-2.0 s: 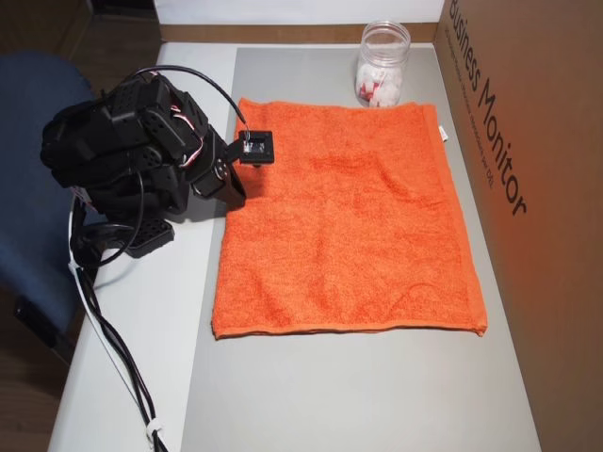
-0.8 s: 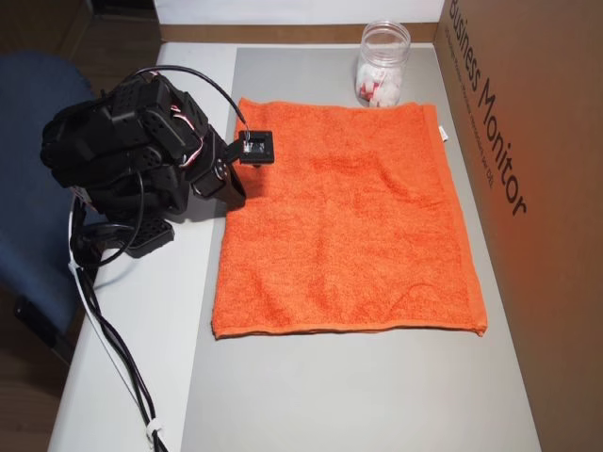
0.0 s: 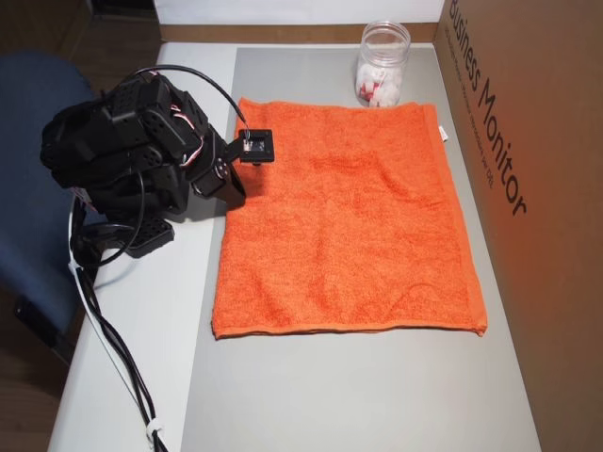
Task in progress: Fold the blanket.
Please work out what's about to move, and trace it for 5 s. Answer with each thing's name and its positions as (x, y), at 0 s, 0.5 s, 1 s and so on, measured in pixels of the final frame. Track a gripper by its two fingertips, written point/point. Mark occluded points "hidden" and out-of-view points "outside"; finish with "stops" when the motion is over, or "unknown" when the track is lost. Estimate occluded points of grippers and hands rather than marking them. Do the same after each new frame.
black gripper: (243, 204)/(239, 201) (248, 189)/(245, 186) (250, 168)/(247, 164) (258, 149)/(255, 145) (263, 125)/(260, 121) (267, 100)/(264, 96) (277, 73)/(274, 70) (284, 70)/(281, 66) (280, 52)/(277, 48) (269, 60)/(265, 57) (256, 65)/(253, 62)

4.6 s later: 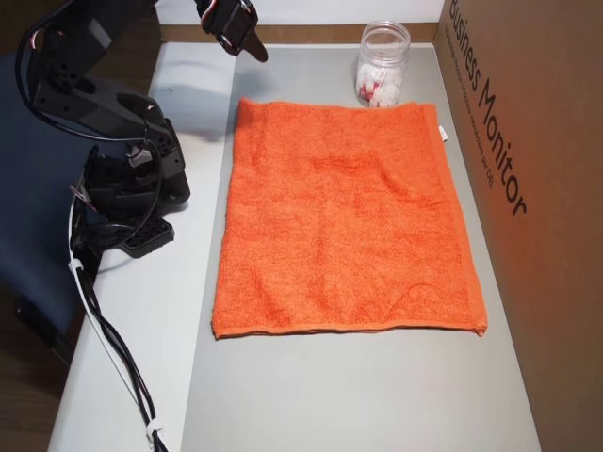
black gripper: (267, 61)/(263, 58) (254, 66)/(250, 63) (244, 71)/(241, 68) (246, 77)/(238, 71) (250, 80)/(236, 70) (252, 79)/(232, 67) (256, 80)/(226, 67) (256, 90)/(226, 79) (256, 106)/(227, 95) (258, 111)/(229, 100) (259, 115)/(230, 105)

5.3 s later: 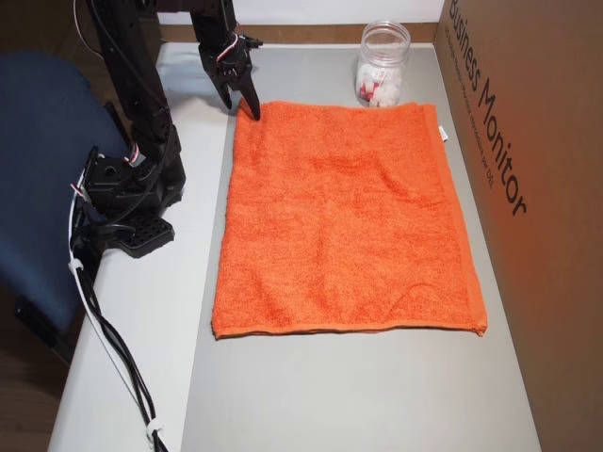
orange towel: (345, 220) (345, 220) (345, 220) (337, 219) (333, 218) (334, 217) (333, 215) (333, 213) (334, 214) (336, 215) (342, 224)
black gripper: (258, 120)/(230, 108) (253, 120)/(231, 109) (253, 125)/(232, 115) (250, 118)/(236, 110) (250, 115)/(240, 108) (257, 110)/(247, 103) (261, 92)/(251, 85) (261, 78)/(253, 71) (278, 84)/(271, 76) (299, 85)/(293, 77) (324, 113)/(320, 101)

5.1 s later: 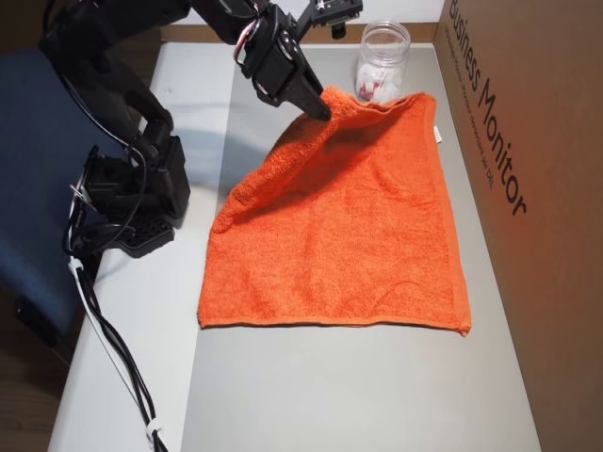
orange towel: (343, 226) (357, 242) (366, 249) (382, 269) (399, 288) (407, 299) stops
black gripper: (329, 120)/(325, 107) (372, 169)/(373, 153) (414, 204)/(416, 187) (442, 250)/(444, 232) (472, 279)/(474, 261) (479, 317)/(481, 298) (481, 339)/(485, 316) (477, 354)/(483, 317) (472, 368)/(482, 317) (469, 365)/(479, 313) (458, 307)/(462, 297)

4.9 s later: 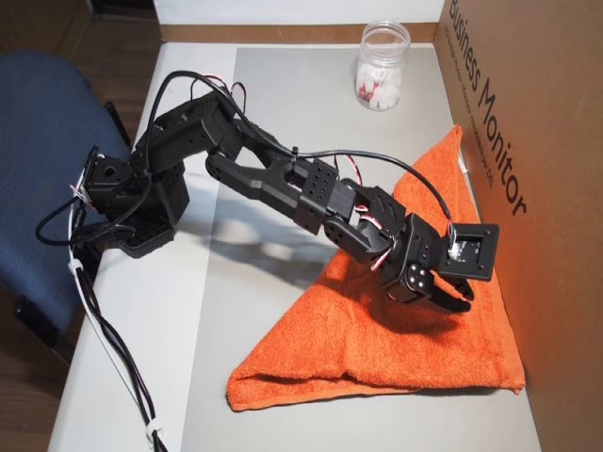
black gripper: (470, 308)/(473, 298) (410, 304)/(416, 296) (320, 326)/(316, 323) (276, 325)/(257, 327) (246, 331)/(221, 336) (245, 345)/(221, 351) (250, 356)/(225, 363) (260, 370)/(235, 380) (261, 374)/(236, 381) (261, 381)/(241, 384) (263, 377)/(244, 379)

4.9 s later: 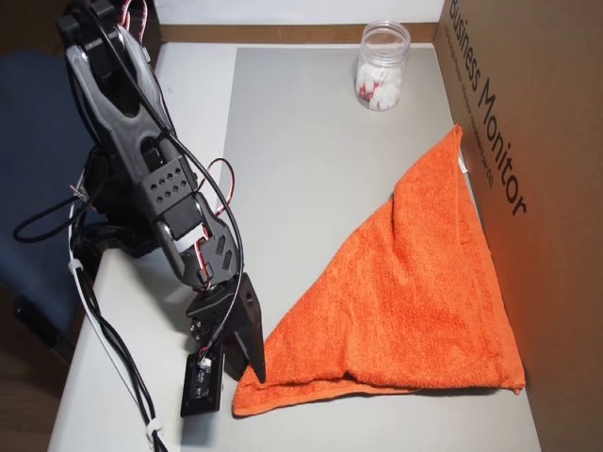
orange towel: (409, 303) (407, 300) (405, 295) (402, 288) (399, 280) (403, 276) (413, 280) (417, 281) (421, 265) (425, 250) (428, 245)
black gripper: (263, 382)/(244, 385) (265, 354)/(245, 356) (267, 319)/(247, 322) (271, 275)/(252, 280) (275, 231)/(256, 237) (285, 207)/(268, 217) (332, 202)/(315, 215) (389, 167)/(377, 183) (419, 144)/(414, 147) (449, 122)/(451, 111) (455, 118)/(459, 105)

